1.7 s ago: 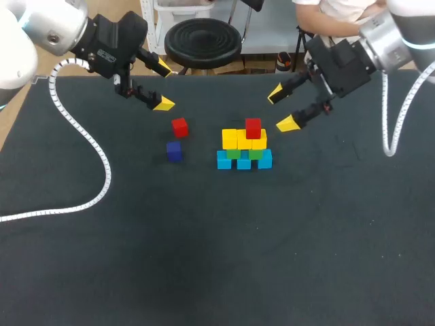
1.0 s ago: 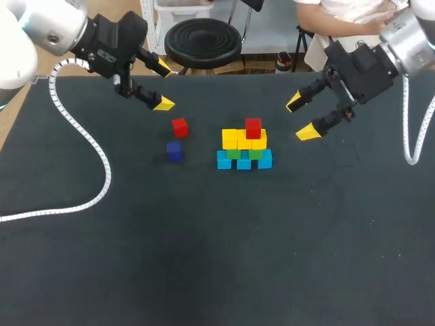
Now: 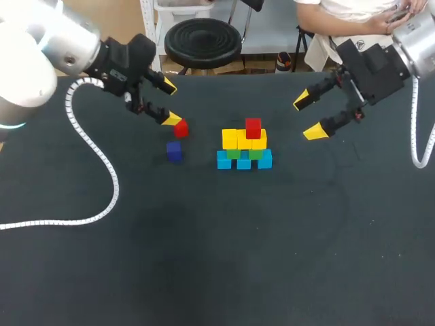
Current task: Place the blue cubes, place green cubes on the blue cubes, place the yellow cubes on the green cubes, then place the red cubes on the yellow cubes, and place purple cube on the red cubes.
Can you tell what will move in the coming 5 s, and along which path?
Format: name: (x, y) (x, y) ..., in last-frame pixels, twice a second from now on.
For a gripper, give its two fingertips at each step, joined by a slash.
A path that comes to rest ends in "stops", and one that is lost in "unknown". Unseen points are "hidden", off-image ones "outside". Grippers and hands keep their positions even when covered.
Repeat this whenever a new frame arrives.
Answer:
red cube: (180, 128) (180, 128) (180, 128) (180, 128) (180, 128) (180, 128) (180, 128) (179, 126) (178, 120) (179, 109) (178, 110)
robot's left gripper: (173, 93)/(177, 120) (178, 97)/(182, 121) (176, 101)/(185, 122) (169, 103)/(179, 123) (165, 111)/(176, 130) (171, 116)/(182, 136) (171, 114)/(181, 133) (175, 119)/(182, 132) (178, 119)/(181, 126) (179, 106)/(181, 114) (178, 108)/(179, 117)

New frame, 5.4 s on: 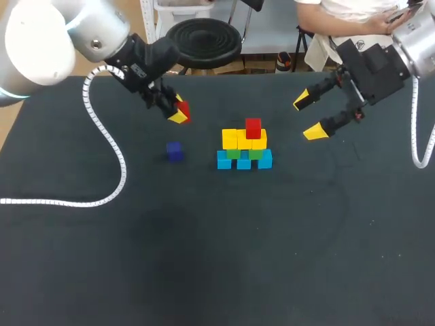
red cube: (181, 113) (194, 134) (209, 145) (212, 146) (230, 138) (237, 132) (241, 137) (242, 137) (241, 136) (240, 134) (239, 132)
robot's left gripper: (181, 109)/(181, 118) (194, 130)/(194, 139) (212, 144)/(212, 155) (212, 143)/(212, 154) (233, 131)/(233, 143) (235, 128)/(236, 139) (240, 133)/(242, 144) (241, 134)/(243, 144) (241, 133)/(242, 143) (239, 131)/(241, 141) (237, 129)/(239, 138)

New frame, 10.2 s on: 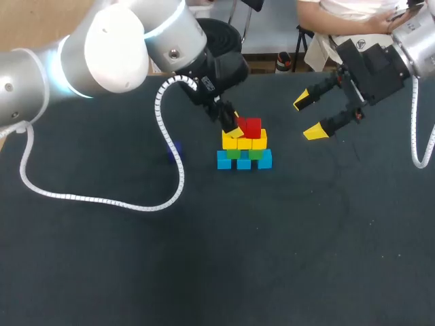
robot's left gripper: (237, 125)/(239, 134) (237, 126)/(238, 135) (238, 126)/(240, 137) (237, 111)/(242, 137) (233, 106)/(238, 131) (232, 142)/(233, 144) (235, 148)/(235, 148) (238, 148)/(238, 148) stops

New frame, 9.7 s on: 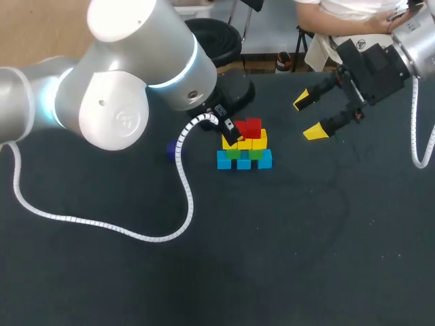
robot's left gripper: (237, 138)/(237, 138) (237, 138)/(237, 138) (238, 137)/(238, 137) (237, 137)/(237, 137) (236, 125)/(241, 134) (202, 107)/(216, 136) (176, 111)/(189, 133) (176, 105)/(187, 130) (156, 110)/(168, 133) (149, 122)/(162, 144) (146, 112)/(156, 137)

